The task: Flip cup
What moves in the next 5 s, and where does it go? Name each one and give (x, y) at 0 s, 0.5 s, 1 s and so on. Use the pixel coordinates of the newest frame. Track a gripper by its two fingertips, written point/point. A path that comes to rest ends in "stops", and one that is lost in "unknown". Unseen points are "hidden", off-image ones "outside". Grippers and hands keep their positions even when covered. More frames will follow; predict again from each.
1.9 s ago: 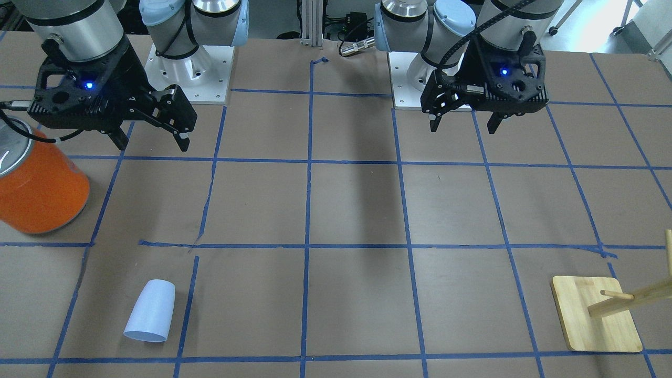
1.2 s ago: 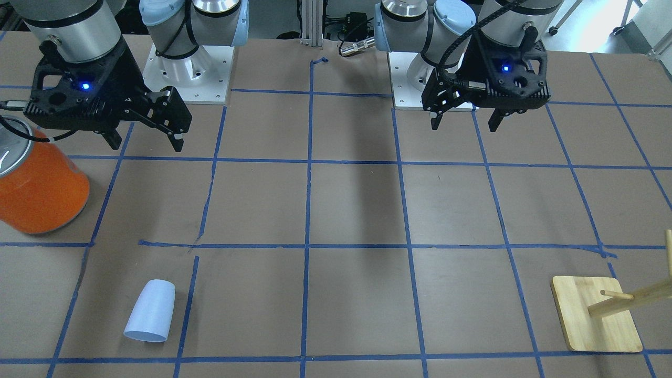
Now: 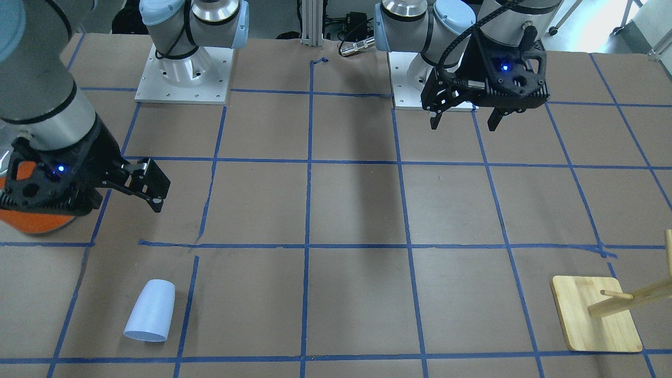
light blue cup: (150, 312) (150, 312) (150, 312) (150, 312) (148, 312) (148, 313) (210, 301) (266, 284) (303, 260) (312, 253) (319, 254)
robot's right gripper: (161, 206)/(105, 203) (176, 274)/(128, 271) (177, 297)/(134, 293) (175, 309)/(134, 305) (175, 315)/(135, 311) (170, 315)/(133, 313) (211, 295)/(172, 306) (288, 260)/(258, 284) (312, 242)/(299, 273) (316, 238)/(318, 269) (325, 238)/(330, 268)

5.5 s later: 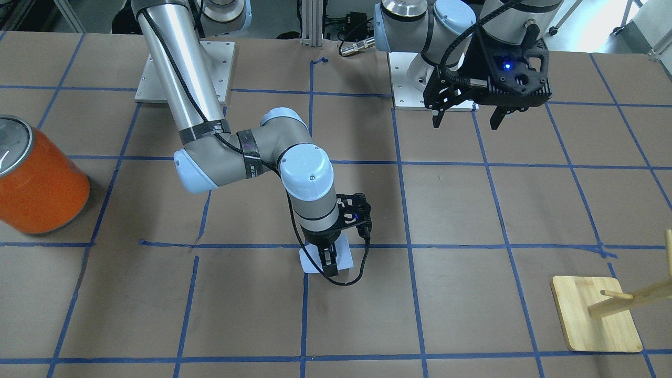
robot's left gripper: (489, 127)/(437, 126) (489, 127)/(437, 126) (485, 125)/(433, 123) (443, 148)/(400, 140) (419, 190)/(385, 180) (387, 220)/(360, 209) (371, 234)/(349, 223) (364, 238)/(343, 227) (362, 241)/(342, 230) (358, 243)/(340, 233) (351, 245)/(334, 236)
robot's right gripper: (328, 240)/(333, 269) (326, 231)/(331, 266) (317, 199)/(322, 235) (273, 176)/(263, 214) (212, 171)/(181, 209) (183, 149)/(135, 179) (179, 133)/(121, 148) (183, 136)/(125, 132) (206, 138)/(151, 130) (172, 144)/(118, 135) (173, 146)/(116, 139)

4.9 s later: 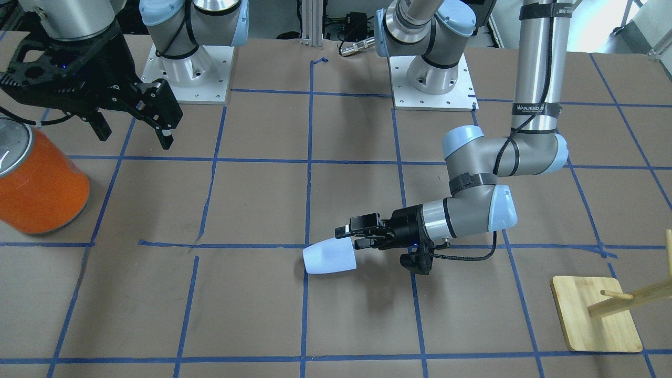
light blue cup: (330, 255) (328, 256) (328, 255) (332, 252) (370, 261) (425, 276) (480, 291) (483, 298) (480, 303) stops
robot's left gripper: (353, 245)/(336, 235) (344, 247)/(329, 238) (334, 247)/(330, 245) (333, 244)/(332, 243) (357, 252)/(355, 251) (430, 265)/(428, 265) (475, 277)/(473, 277) (475, 285)/(472, 284) (481, 286)/(463, 283) (476, 270)/(443, 263) (480, 199)/(439, 189)
robot's right gripper: (169, 146)/(112, 138) (180, 146)/(122, 141) (183, 148)/(125, 144) stops

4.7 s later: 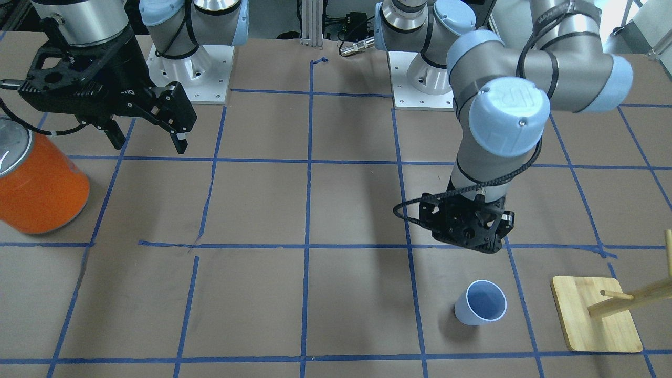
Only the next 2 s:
robot's left gripper: (473, 244)/(436, 236) (483, 164)/(441, 155) (486, 137)/(442, 132) (509, 143)/(463, 144) (518, 142)/(465, 145)

